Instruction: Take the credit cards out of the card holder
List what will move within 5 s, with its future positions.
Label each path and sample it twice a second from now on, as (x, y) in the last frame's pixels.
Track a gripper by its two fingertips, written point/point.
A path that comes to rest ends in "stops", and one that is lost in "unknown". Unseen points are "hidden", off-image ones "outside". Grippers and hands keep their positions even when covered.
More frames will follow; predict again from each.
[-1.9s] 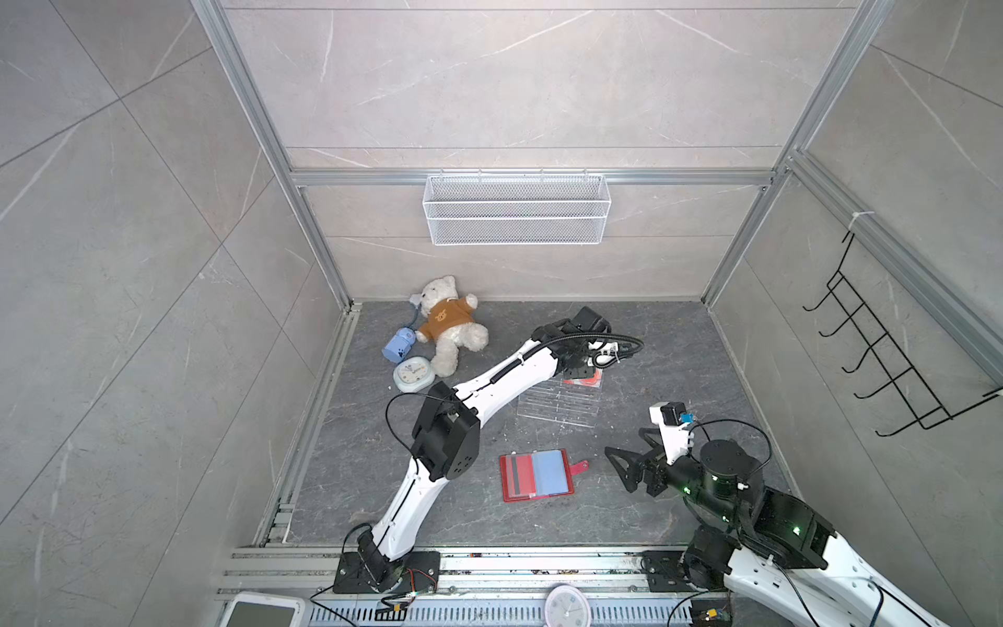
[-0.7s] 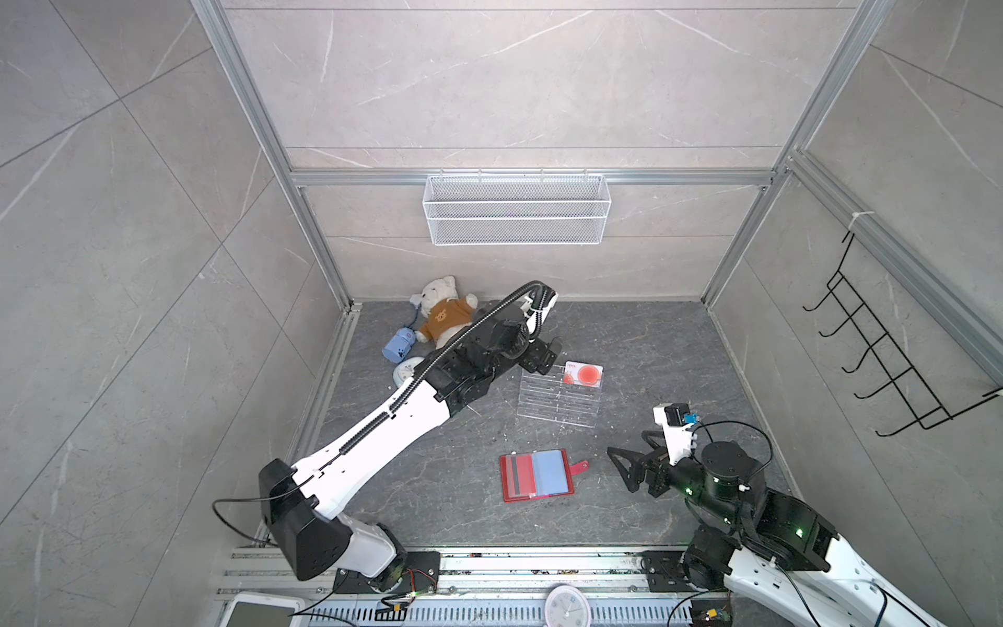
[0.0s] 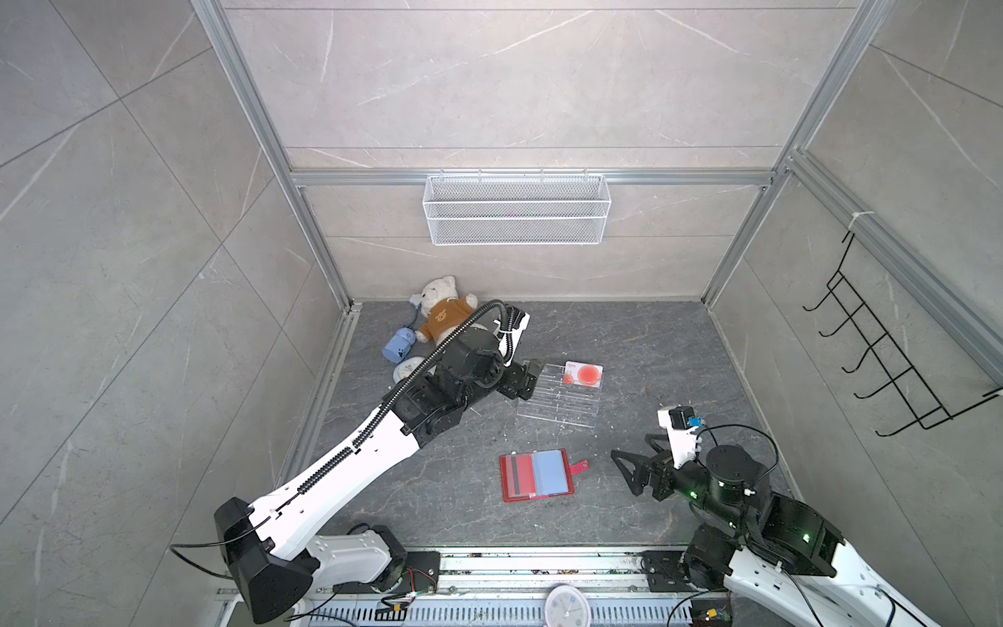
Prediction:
left gripper: (542, 367)/(530, 395) (529, 396)/(516, 424) (519, 424)/(507, 450) (514, 444)/(503, 466) (511, 456)/(501, 475) (508, 465)/(499, 481) (507, 470)/(500, 483) (508, 473)/(502, 484) (512, 474)/(504, 483) (514, 470)/(507, 481) (508, 476)/(503, 484)
right gripper: (611, 451)/(635, 492) (608, 454)/(631, 493) (601, 456)/(625, 494) (592, 457)/(617, 493) (584, 458)/(608, 491) (574, 458)/(597, 487) (568, 462)/(587, 486) (564, 468)/(578, 487) (561, 472)/(571, 487) stops

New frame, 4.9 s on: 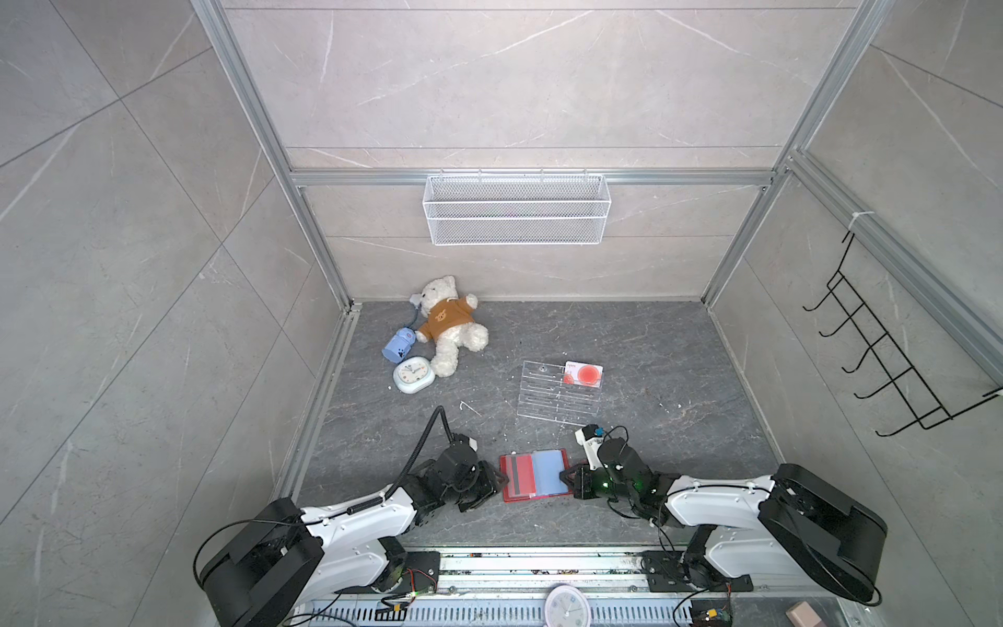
red and white credit card: (520, 475) (521, 474) (522, 474) (523, 470) (522, 470) (522, 471) (525, 470) (536, 469) (545, 469) stops
left gripper: (508, 477)/(503, 484) (507, 475)/(503, 482) (506, 474)/(503, 480) (509, 469)/(506, 475) (508, 468)/(505, 474) (510, 467)/(506, 473) (517, 464)/(513, 471) (534, 462)/(530, 468) (541, 462)/(538, 469) (528, 464)/(525, 473) (510, 465)/(507, 479)

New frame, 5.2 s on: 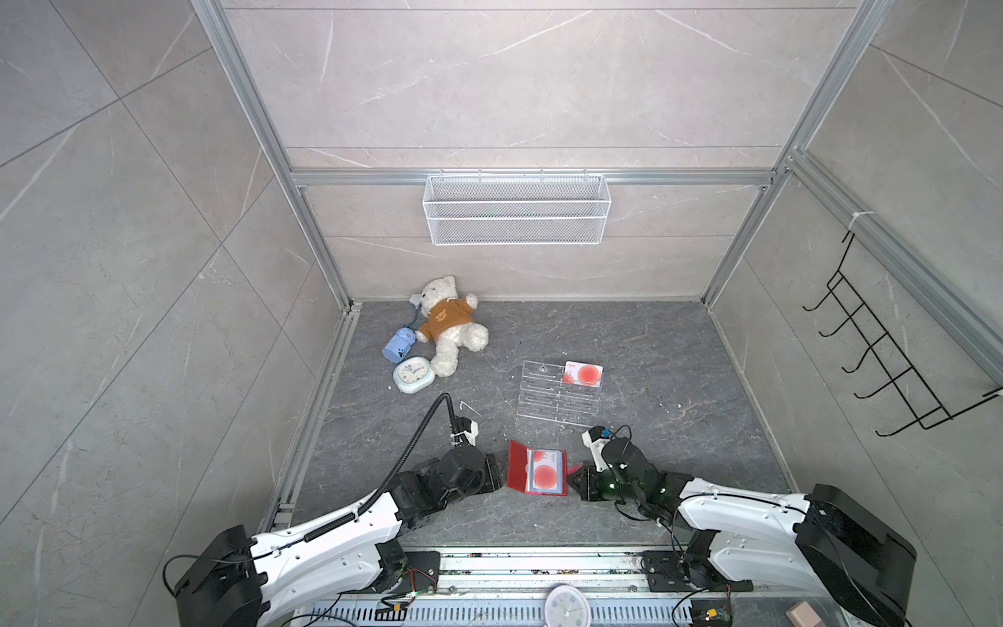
left gripper: (503, 466)/(500, 481) (533, 445)/(522, 472) (542, 450)/(529, 470) (542, 455)/(533, 468) (536, 464)/(530, 473) stops
right gripper: (566, 477)/(574, 487) (564, 466)/(580, 486) (570, 466)/(585, 486) (565, 467)/(579, 484) (556, 466)/(565, 480) (553, 469)/(561, 478) stops

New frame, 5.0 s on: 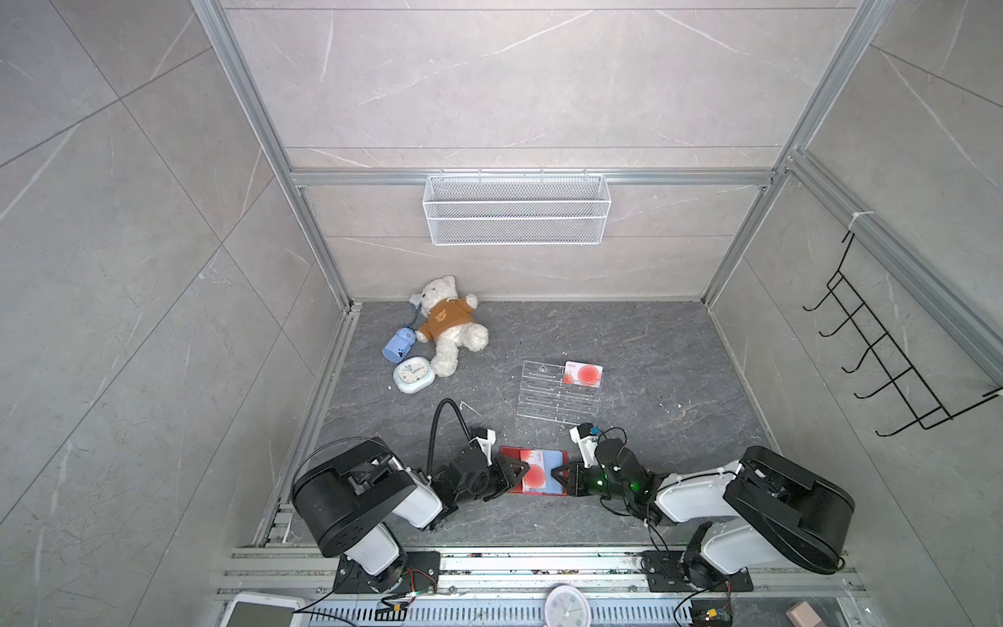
red and white credit card: (533, 470) (533, 470) (531, 465) (529, 457) (527, 449) (538, 439) (547, 436) (561, 424) (570, 417) stops
left gripper: (528, 466)/(527, 470) (528, 466)/(527, 470) (526, 461)/(525, 465) (523, 454)/(523, 459) (521, 447)/(521, 452) (533, 437)/(531, 442) (541, 433)/(539, 438) (555, 422)/(553, 427) (563, 414)/(562, 419) stops
right gripper: (552, 469)/(556, 477) (552, 469)/(556, 477) (556, 462)/(564, 476) (561, 452)/(575, 476) (567, 443)/(585, 475) (570, 438)/(592, 470) (569, 434)/(593, 466) (575, 425)/(599, 454) (577, 417)/(602, 444) (579, 415)/(600, 438) (580, 415)/(589, 427)

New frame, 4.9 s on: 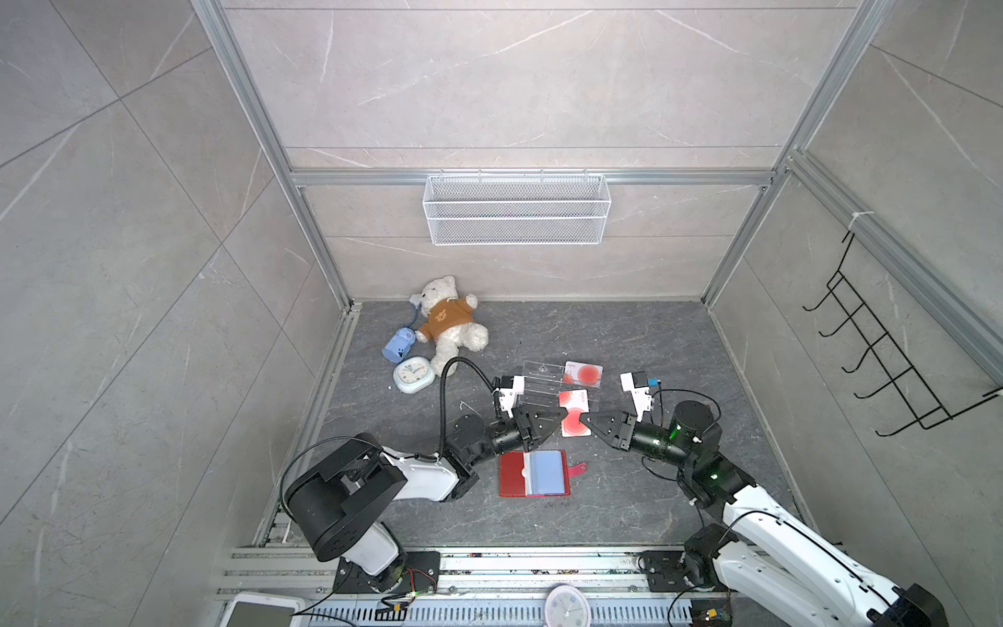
red and white credit card: (574, 412) (576, 419) (579, 425) (585, 428) (590, 428) (591, 426) (586, 422) (573, 411) stops
left gripper: (567, 411)/(566, 415) (567, 408)/(561, 423) (558, 412)/(546, 435) (533, 418)/(520, 448) (522, 422)/(507, 454) (511, 426)/(495, 462) (504, 437)/(486, 474) stops
right gripper: (580, 414)/(589, 426) (582, 421)/(587, 429) (585, 427)/(589, 433) (591, 429)/(594, 436) (595, 429)/(598, 436) (596, 428)/(599, 434) (590, 422)/(593, 428) (578, 413)/(581, 418) stops

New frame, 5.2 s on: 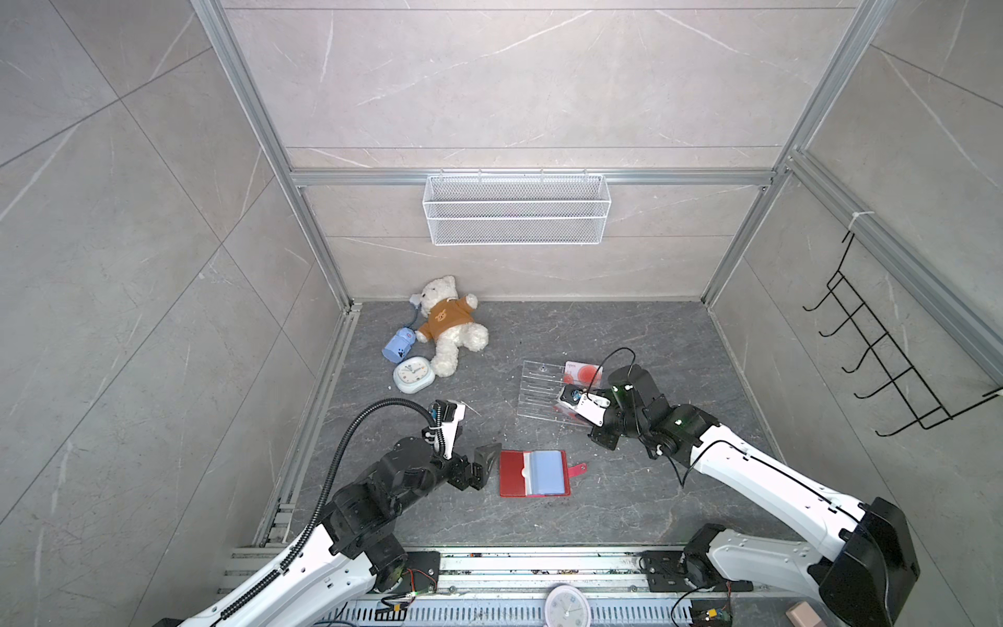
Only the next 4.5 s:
red and white credit card: (572, 411) (575, 400) (579, 390) (581, 382) stops
right gripper: (575, 412)/(578, 417) (578, 401)/(582, 406) (582, 390)/(585, 395) (585, 381)/(587, 386) stops

